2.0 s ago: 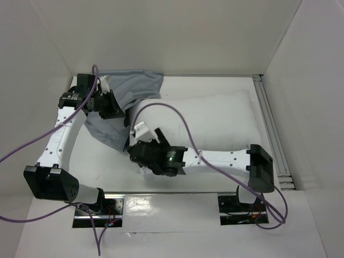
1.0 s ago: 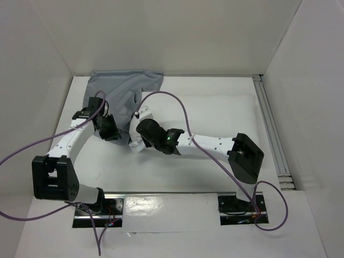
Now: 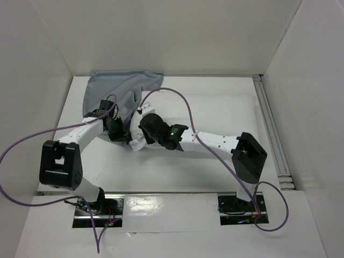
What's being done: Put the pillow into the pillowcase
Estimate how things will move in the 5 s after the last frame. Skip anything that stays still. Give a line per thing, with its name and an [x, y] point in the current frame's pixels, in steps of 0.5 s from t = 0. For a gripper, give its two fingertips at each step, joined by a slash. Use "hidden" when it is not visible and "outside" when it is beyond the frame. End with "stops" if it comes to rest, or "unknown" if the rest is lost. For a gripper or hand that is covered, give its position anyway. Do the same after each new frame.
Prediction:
white pillow: [196, 123] [193, 119] [190, 118] [189, 120] [189, 120] [190, 121] [190, 122] [190, 122] [190, 122] [190, 121] [197, 115]
grey pillowcase: [117, 102] [117, 101] [117, 101] [115, 106] [114, 110] [116, 109] [117, 108] [117, 108] [117, 108] [120, 106] [122, 101]
robot's left gripper: [127, 140]/[127, 140] [123, 137]/[123, 137] [125, 139]/[125, 139] [116, 134]/[125, 130] [118, 135]/[127, 131] [122, 117]/[122, 117] [122, 106]/[122, 106] [124, 109]/[124, 109] [129, 110]/[129, 110] [142, 107]/[142, 107] [139, 118]/[139, 118]
robot's right gripper: [147, 133]/[147, 133] [140, 120]/[140, 120] [136, 117]/[136, 117] [138, 134]/[138, 134] [138, 135]/[138, 135] [140, 136]/[140, 136] [145, 152]/[146, 152] [136, 145]/[152, 134] [150, 122]/[164, 116] [158, 111]/[158, 111] [170, 99]/[170, 99]

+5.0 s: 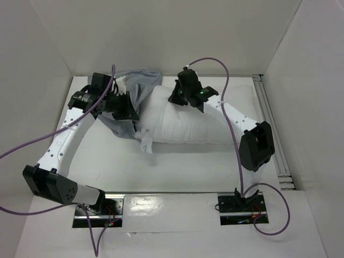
white pillow: [198, 115] [197, 113] [196, 109] [199, 111] [200, 112] [200, 112] [200, 111] [200, 110] [198, 110] [201, 109] [204, 108]
robot's left gripper: [139, 118]/[139, 118] [136, 127]/[136, 127] [142, 129]/[142, 129] [149, 134]/[149, 134] [148, 134]/[148, 134] [146, 133]/[146, 133] [145, 135]/[145, 135] [142, 139]/[142, 139] [145, 135]/[145, 135] [152, 133]/[152, 133] [147, 125]/[160, 123]
robot's right gripper: [170, 99]/[170, 99] [170, 97]/[170, 97] [160, 100]/[160, 100] [165, 105]/[166, 105] [162, 123]/[172, 125] [145, 161]/[158, 157] [144, 146]/[144, 146] [143, 135]/[143, 135] [137, 128]/[137, 128] [145, 126]/[147, 127] [150, 120]/[163, 122]

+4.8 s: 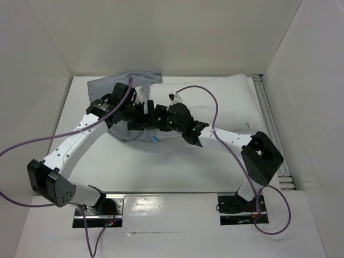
white pillow: [204, 108] [204, 109] [204, 109] [199, 110] [199, 114] [198, 120] [197, 122] [199, 120] [199, 120] [200, 120] [198, 110]
grey pillowcase: [123, 103] [126, 108] [126, 109] [127, 110] [129, 111] [129, 108] [127, 104] [126, 105] [125, 104] stops
robot's left gripper: [146, 129]/[160, 127] [143, 115]/[157, 114] [140, 102]/[153, 100] [149, 100]/[149, 100] [181, 106]/[181, 106] [184, 103]/[186, 103] [147, 84]/[166, 88] [120, 139]/[129, 139] [126, 140]/[136, 137] [133, 139]/[133, 139] [146, 135]/[146, 135]
robot's right gripper: [145, 121]/[156, 123] [170, 109]/[187, 114] [234, 92]/[249, 103] [240, 106]/[241, 107] [225, 103]/[225, 103] [223, 132]/[227, 136] [218, 100]/[238, 106] [183, 113]/[202, 109] [174, 127]/[191, 119] [185, 128]/[190, 126] [186, 114]/[186, 114]

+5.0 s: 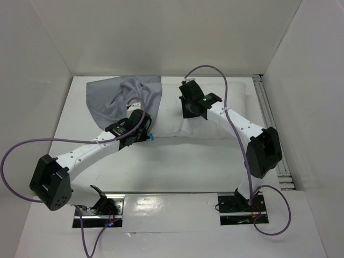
white pillow: [198, 110] [194, 108] [192, 106] [192, 106] [191, 106] [191, 106] [187, 106] [185, 105] [183, 102] stops
grey pillowcase: [124, 104] [119, 107] [117, 109] [116, 108] [115, 107] [116, 107] [124, 131] stops
robot's left gripper: [145, 135]/[145, 135] [149, 134]/[149, 134] [150, 134]/[154, 134] [144, 134]/[158, 132] [139, 135]/[146, 134] [161, 129]/[161, 129] [175, 117]/[175, 117] [174, 116]/[174, 116] [174, 112]/[174, 112] stops
robot's right gripper: [186, 115]/[186, 115] [182, 111]/[182, 111] [181, 112]/[181, 112] [180, 112]/[180, 112] [179, 112]/[179, 112] [178, 112]/[178, 112] [174, 108]/[191, 110] [223, 107]/[239, 116] [229, 103]/[229, 103] [237, 91]/[248, 101] [233, 89]/[238, 102]

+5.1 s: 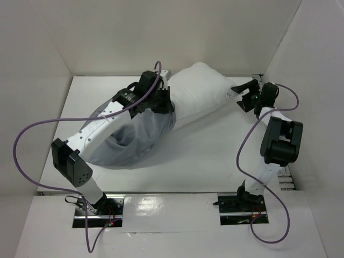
white pillow: [183, 101] [185, 104] [193, 115] [190, 124] [191, 118] [192, 114] [191, 114] [189, 115] [181, 122] [174, 131] [171, 129]
grey pillowcase: [126, 131] [127, 130] [125, 129] [119, 133] [119, 127] [123, 125] [123, 125] [124, 126] [129, 143] [117, 139] [119, 132]
robot's left gripper: [173, 110]/[173, 110] [172, 109]/[172, 109] [170, 100]/[170, 100] [171, 96]/[171, 96] [154, 75]/[172, 77] [138, 108]/[149, 108] [136, 118]/[147, 118] [164, 115]/[164, 115] [189, 126]/[191, 127] [163, 95]/[178, 98] [145, 93]/[158, 93]
robot's right gripper: [233, 88]/[237, 101] [232, 93]/[232, 93] [251, 87]/[251, 87] [249, 120]/[249, 120] [230, 90]/[246, 101] [233, 94]/[250, 104] [230, 114]/[247, 123] [226, 120]/[226, 120] [211, 118]/[211, 118] [207, 128]/[220, 136] [210, 120]/[226, 128]

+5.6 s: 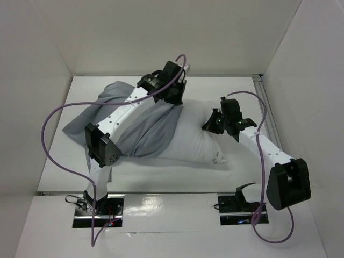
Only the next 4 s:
white pillow: [168, 128] [165, 127] [163, 126] [163, 126] [164, 127] [166, 132] [169, 139] [171, 134] [173, 125]
grey pillowcase: [123, 124] [124, 122] [118, 118] [118, 118] [120, 120] [119, 132] [118, 151] [113, 144] [108, 126]
robot's left gripper: [182, 103]/[182, 103] [169, 101]/[185, 106] [131, 147]/[147, 151] [134, 146]/[147, 147] [142, 143]/[142, 143] [172, 134]/[172, 134] [189, 116]/[189, 116] [172, 143]/[172, 143] [165, 92]/[182, 97]
robot's right gripper: [203, 128]/[203, 128] [200, 124]/[208, 129] [204, 122]/[219, 129] [207, 124]/[223, 132] [203, 141]/[219, 146] [190, 143]/[190, 143] [206, 129]/[206, 129] [220, 153]/[220, 153] [209, 105]/[226, 114]

